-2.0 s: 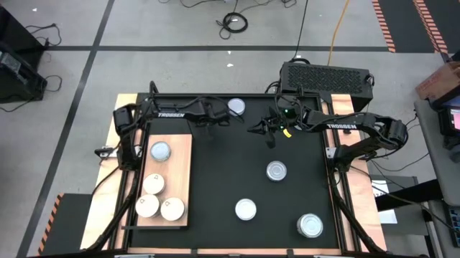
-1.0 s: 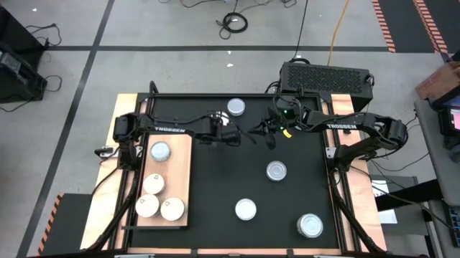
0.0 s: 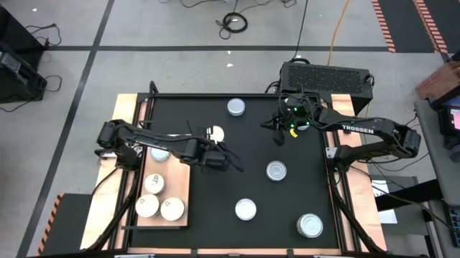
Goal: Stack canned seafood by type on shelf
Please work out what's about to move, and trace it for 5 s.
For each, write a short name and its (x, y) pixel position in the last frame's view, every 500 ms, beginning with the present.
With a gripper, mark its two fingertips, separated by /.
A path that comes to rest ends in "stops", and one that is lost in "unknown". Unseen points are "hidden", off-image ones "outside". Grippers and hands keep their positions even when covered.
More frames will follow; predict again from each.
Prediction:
gold pull-tab can: (214, 135) (200, 145) (184, 151) (182, 157) (179, 164) (178, 168) (178, 171) (178, 172) (178, 172) (177, 175) (177, 179)
left gripper: (208, 145)/(215, 128) (193, 154)/(201, 138) (177, 159)/(185, 145) (174, 165)/(183, 150) (171, 171)/(181, 156) (170, 175)/(179, 159) (168, 176)/(174, 153) (172, 169)/(174, 147) (175, 166)/(177, 146) (175, 170)/(179, 151) (175, 175)/(180, 156)

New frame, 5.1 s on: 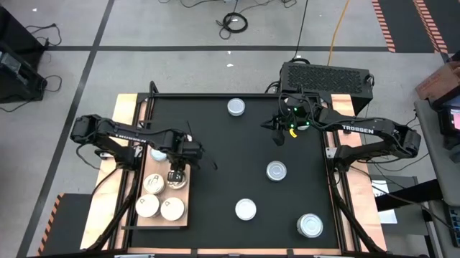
gold pull-tab can: (291, 107) (291, 107) (291, 107) (291, 107) (291, 107) (291, 107) (289, 109) (274, 118) (251, 133) (228, 148) (224, 151)
left gripper: (175, 176)/(180, 157) (173, 181)/(179, 162) (173, 184)/(179, 166) (179, 178)/(185, 160) (189, 163)/(195, 144) (192, 151)/(196, 133) (188, 158)/(192, 138) (188, 158)/(192, 138) (187, 159)/(191, 139) (186, 160)/(191, 140) (200, 152)/(204, 138)
right gripper: (280, 144)/(277, 130) (280, 144)/(277, 130) (280, 144)/(277, 130) (279, 142)/(276, 129) (283, 127)/(277, 117) (294, 104)/(282, 99) (295, 109)/(281, 104) (281, 120)/(268, 112) (259, 138)/(251, 126) (237, 155)/(233, 140) (246, 156)/(242, 141)

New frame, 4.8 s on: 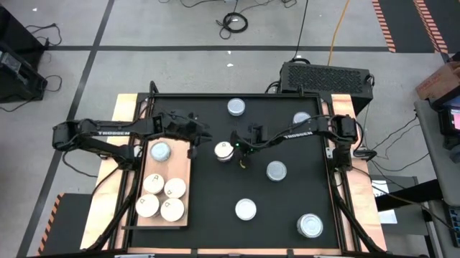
gold pull-tab can: (224, 151) (224, 151) (224, 151) (223, 152) (221, 154) (219, 158) (217, 161) (214, 163) (211, 164) stops
left gripper: (192, 156)/(195, 137) (211, 146)/(217, 139) (214, 150)/(221, 145) (212, 151)/(219, 146) (211, 153)/(218, 149) (209, 155)/(217, 151) (208, 155)/(216, 152) (205, 154)/(214, 152) (202, 154)/(212, 153) (200, 154)/(210, 154) (200, 157)/(210, 156)
right gripper: (236, 158)/(232, 141) (260, 154)/(257, 140) (267, 156)/(262, 144) stops

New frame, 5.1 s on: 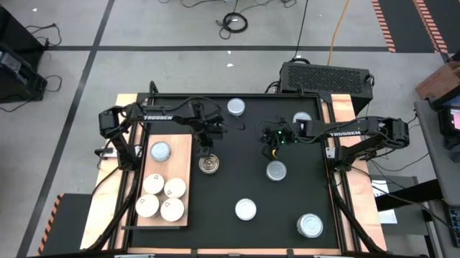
gold pull-tab can: (208, 164) (208, 165) (208, 166) (207, 167) (207, 168) (204, 167) (192, 167) (176, 178) (173, 185) stops
left gripper: (200, 158)/(210, 156) (199, 160)/(209, 159) (199, 161)/(209, 160) (198, 161)/(209, 159) (197, 161)/(208, 159) (194, 161)/(206, 158) (180, 162)/(193, 158) (164, 173)/(178, 168) (162, 179)/(175, 175) stops

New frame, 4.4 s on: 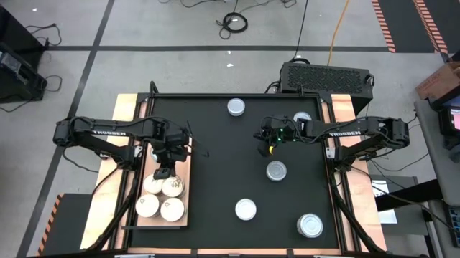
left gripper: (162, 181)/(175, 176) (161, 180)/(175, 176) (161, 180)/(174, 176) (161, 179)/(174, 175) (167, 173)/(179, 171) (168, 166)/(175, 162) (177, 168)/(182, 159) (190, 170)/(194, 160) (193, 175)/(197, 165) (193, 180)/(197, 169) (202, 182)/(207, 171)
right gripper: (264, 155)/(259, 143) (264, 155)/(259, 143) (264, 155)/(259, 143) (264, 156)/(259, 143) (270, 168)/(263, 157) (281, 190)/(273, 179) (293, 214)/(283, 205) (302, 227)/(292, 217) (303, 229)/(293, 219) (304, 227)/(294, 219) (304, 222)/(293, 214)

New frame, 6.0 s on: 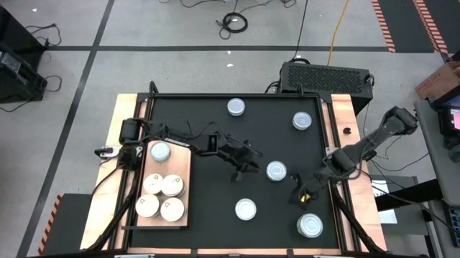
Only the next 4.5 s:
left gripper: (234, 181)/(240, 172) (246, 194)/(254, 183) (259, 207)/(267, 193) (272, 220)/(281, 204) (275, 222)/(284, 205) stops
right gripper: (303, 207)/(292, 199) (307, 217)/(300, 206) (311, 227)/(308, 214) (315, 237)/(316, 221) (313, 238)/(314, 218) (310, 238)/(313, 215) stops

